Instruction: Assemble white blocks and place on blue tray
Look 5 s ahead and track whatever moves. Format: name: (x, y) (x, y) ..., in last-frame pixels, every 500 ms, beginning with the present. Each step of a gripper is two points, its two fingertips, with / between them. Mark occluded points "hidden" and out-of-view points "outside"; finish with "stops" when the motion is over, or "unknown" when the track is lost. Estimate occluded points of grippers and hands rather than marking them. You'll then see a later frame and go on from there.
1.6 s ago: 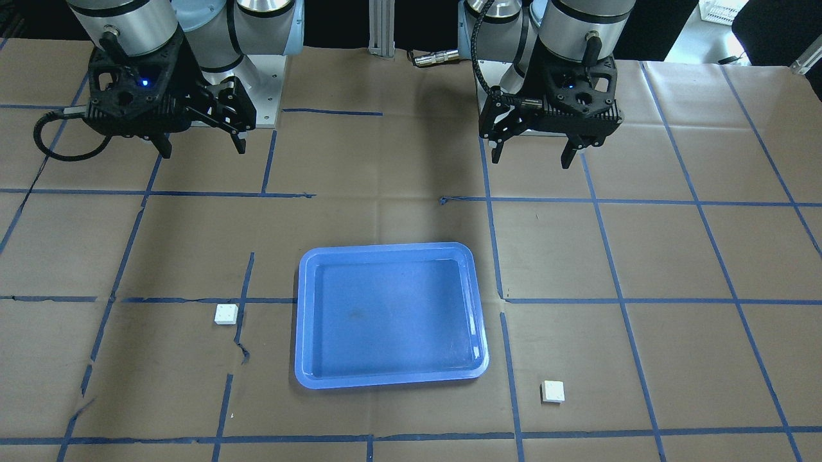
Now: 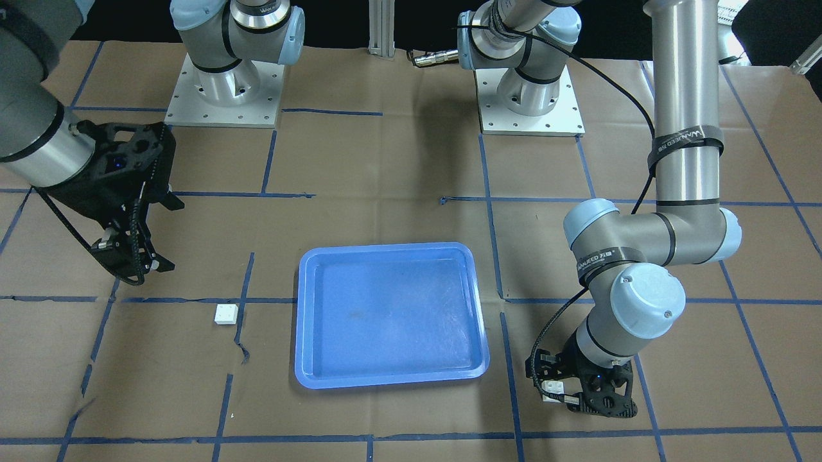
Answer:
small white block: (226, 313) (226, 313) (226, 313) (226, 313) (226, 313) (225, 312) (224, 310) (220, 311) (235, 307) (296, 292) (339, 288)
small white block: (552, 391) (552, 391) (552, 391) (472, 342) (426, 299) (412, 295) (403, 299) stops
robot's left gripper: (587, 387)/(537, 381) (571, 388)/(538, 384) (563, 387)/(544, 385) (490, 346)/(471, 336) (431, 300)/(424, 285) (421, 305)/(418, 289) (405, 312)/(403, 295) (404, 316)/(400, 277) (442, 267)/(432, 221) (538, 186)/(502, 143) (574, 172)/(513, 157)
robot's right gripper: (181, 210)/(171, 266) (199, 237)/(187, 288) (215, 267)/(201, 313) (224, 276)/(215, 318) (227, 281)/(219, 323) (230, 288)/(223, 321) (229, 298)/(226, 315) (219, 305)/(215, 323) (227, 302)/(222, 321) (308, 279)/(307, 297) (354, 271)/(356, 289)

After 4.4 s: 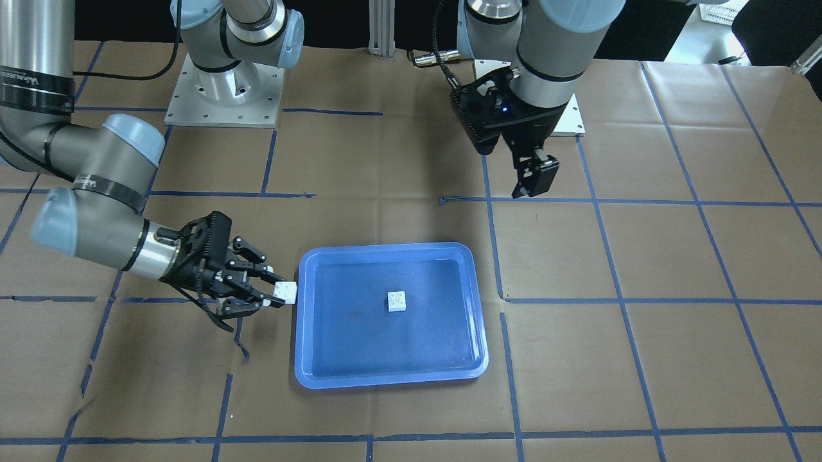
small white block: (285, 293) (328, 289) (362, 287) (368, 292) (373, 296) (377, 299) stops
robot's left gripper: (515, 196)/(488, 151) (570, 175)/(512, 153) (581, 165)/(517, 159) (586, 158)/(522, 153) stops
robot's right gripper: (285, 286)/(283, 304) (349, 271)/(350, 288) (359, 282)/(361, 299) (365, 285)/(367, 302) (369, 290)/(371, 307) (376, 293)/(377, 311) (377, 295)/(378, 312) (377, 294)/(378, 312) (376, 293)/(378, 313) (372, 288)/(372, 325) (343, 293)/(327, 342)

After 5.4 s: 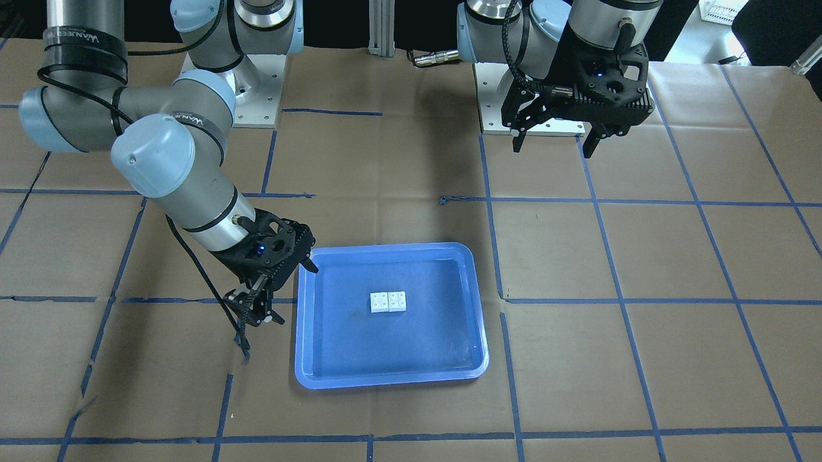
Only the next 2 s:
robot's right gripper: (313, 275)/(282, 321) (277, 248)/(227, 284) (257, 207)/(194, 223) (238, 186)/(171, 185) (228, 166)/(160, 162)

